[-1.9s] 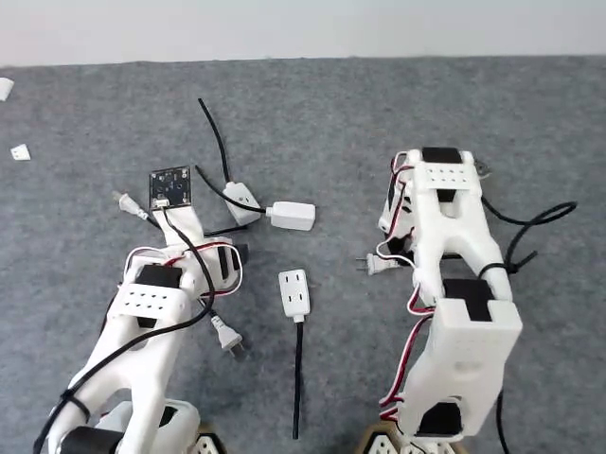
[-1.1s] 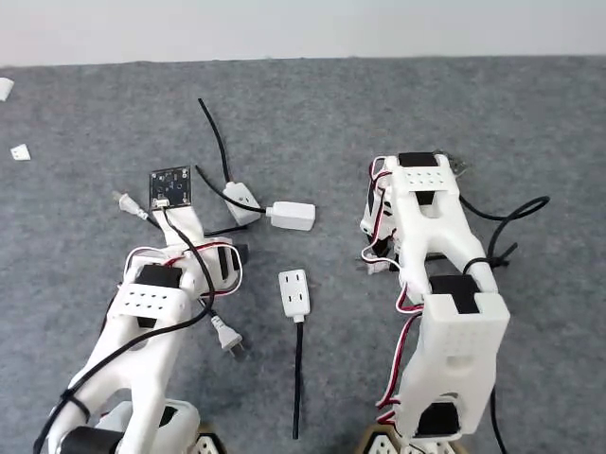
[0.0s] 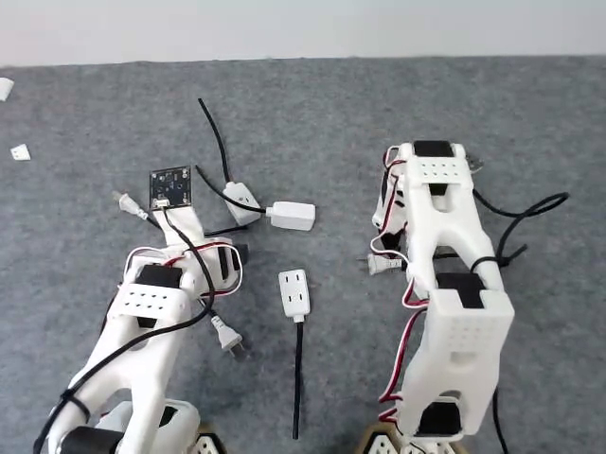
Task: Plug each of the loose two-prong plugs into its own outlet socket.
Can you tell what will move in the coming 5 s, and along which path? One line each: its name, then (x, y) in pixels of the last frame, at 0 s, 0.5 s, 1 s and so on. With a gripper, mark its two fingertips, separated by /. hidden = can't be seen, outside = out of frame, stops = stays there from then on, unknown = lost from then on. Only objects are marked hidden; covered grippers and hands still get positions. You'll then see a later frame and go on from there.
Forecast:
white two-prong plug with black cord: (398, 262) (398, 262) (398, 262) (398, 263) (397, 262) (394, 262) (391, 259) (388, 255) (383, 256) (377, 257) (376, 258)
right gripper: (393, 254)/(416, 264) (389, 255)/(417, 263) (394, 259)/(426, 263) (395, 255)/(426, 258) (397, 259)/(425, 258) (392, 258)/(420, 257) (389, 249)/(417, 248) (386, 240)/(414, 240) (381, 249)/(404, 252) (375, 263)/(392, 268) (375, 260)/(390, 268)

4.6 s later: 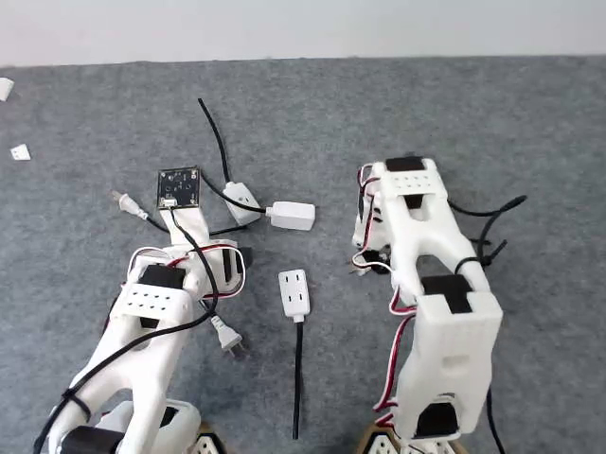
right gripper: (374, 266)/(389, 271) (375, 259)/(390, 267) (376, 253)/(391, 262) (377, 246)/(392, 257) (376, 248)/(390, 258) (374, 249)/(388, 255) (369, 246)/(385, 247) (368, 241)/(387, 239) (369, 241)/(389, 240) (370, 245)/(390, 246) (369, 248)/(389, 250)

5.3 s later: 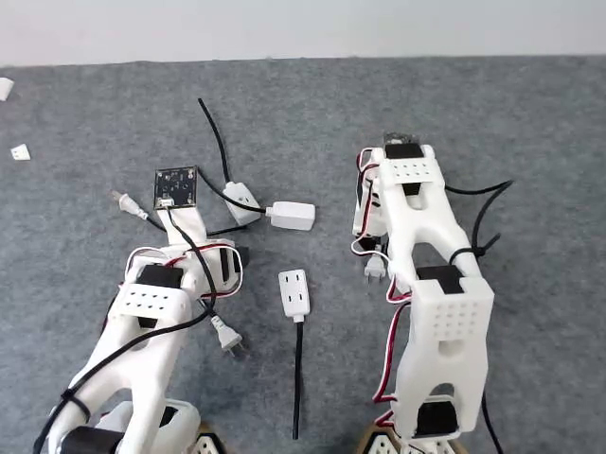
white two-prong plug with black cord: (377, 252) (376, 254) (362, 244) hidden hidden hidden hidden hidden hidden (312, 246) (342, 268)
white outlet socket with straight black cord: (296, 326) (296, 326) (296, 326) (296, 326) (296, 326) (296, 326) (296, 326) (296, 326) (298, 329) (297, 330) (309, 332)
left gripper: (205, 267)/(248, 255) (205, 267)/(248, 255) (206, 266)/(244, 259) (215, 268)/(237, 270) (211, 273)/(225, 277) (194, 278)/(210, 281) (177, 282)/(194, 284) (170, 284)/(187, 286) stops
right gripper: (367, 250)/(386, 250) (367, 252)/(384, 253) (354, 244)/(371, 243) (320, 258)/(335, 252) (302, 271)/(316, 264) (300, 270)/(314, 264) (299, 270)/(313, 264) (298, 271)/(312, 265) (298, 282)/(312, 276) (295, 299)/(314, 292) (296, 307)/(317, 297)

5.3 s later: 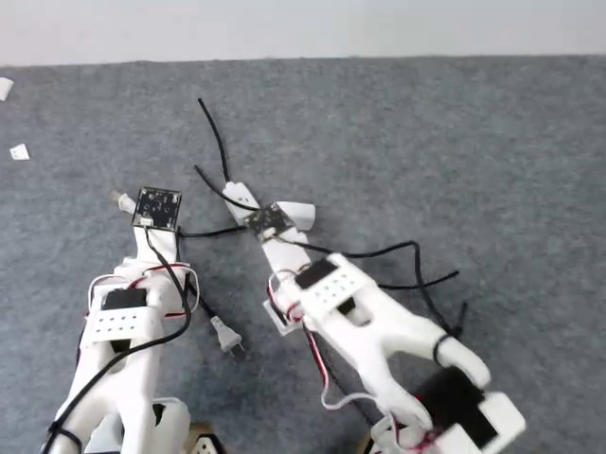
white outlet socket with straight black cord: (317, 334) (314, 311) hidden hidden hidden hidden hidden hidden hidden hidden hidden
left gripper: (170, 283)/(187, 285) (170, 282)/(187, 284) (169, 281)/(187, 283) (169, 281)/(187, 283) (170, 281)/(192, 282) (175, 280)/(215, 279) (180, 273)/(222, 269) (190, 255)/(240, 236) (212, 242)/(259, 222) (234, 229)/(277, 209) (253, 218)/(288, 201)
right gripper: (296, 310)/(319, 299) (335, 283)/(357, 277) (441, 269)/(462, 269) (582, 303)/(597, 317) outside (546, 288)/(563, 303) (447, 267)/(465, 271) (438, 265)/(455, 267) (435, 264)/(452, 265) (433, 263)/(450, 264) (431, 262)/(448, 262)

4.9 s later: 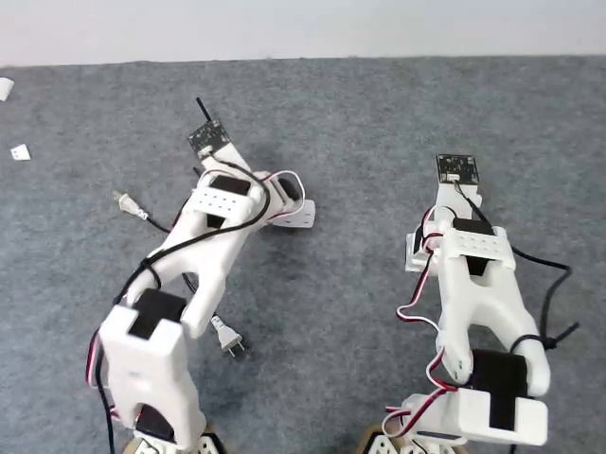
white outlet socket with curved black cord: (271, 208) (276, 221) (281, 237) (274, 266) (280, 273) (276, 266) (277, 266) (280, 267) (298, 283) (312, 297) (310, 298)
left gripper: (252, 219)/(292, 199) (259, 218)/(272, 210) (268, 230)/(278, 229) (270, 257)/(281, 259) (271, 267)/(307, 278) (241, 264)/(295, 275) (210, 268)/(255, 272) (232, 278)/(255, 282) (266, 301)/(279, 306) (254, 309)/(267, 313) (178, 290)/(199, 288)
right gripper: (431, 262)/(448, 262) (431, 262)/(448, 262) (431, 262)/(448, 262) (430, 262)/(447, 262) (429, 262)/(446, 262) (428, 263)/(445, 262) (428, 263)/(445, 262) (428, 263)/(445, 262) (428, 263)/(445, 262) (410, 263)/(428, 261) (372, 262)/(390, 259)

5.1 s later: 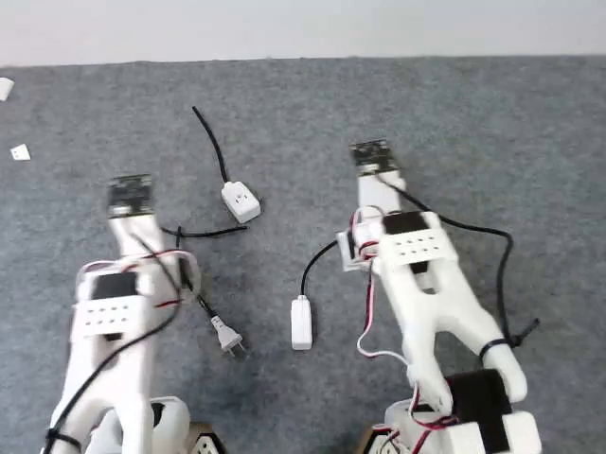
white outlet socket with curved black cord: (310, 298) (314, 299) (319, 300) (310, 300) (310, 300) (307, 298) (297, 290) hidden (305, 344) stops
left gripper: (163, 286)/(186, 283) (136, 281)/(156, 276) (110, 276)/(127, 270) (111, 276)/(127, 270) (111, 276)/(127, 270) (111, 276)/(127, 270) (111, 276)/(127, 270) (111, 276)/(127, 270) (111, 276)/(127, 270) (128, 271)/(145, 269) (207, 316)/(220, 324)
right gripper: (365, 262)/(383, 258) (342, 284)/(359, 279) (319, 306)/(336, 299) (336, 307)/(352, 300) (315, 320)/(332, 310) (294, 324)/(314, 310) (300, 323)/(316, 310) (312, 335)/(322, 319) (329, 353)/(329, 332) (359, 265)/(375, 256) (443, 280)/(462, 285)

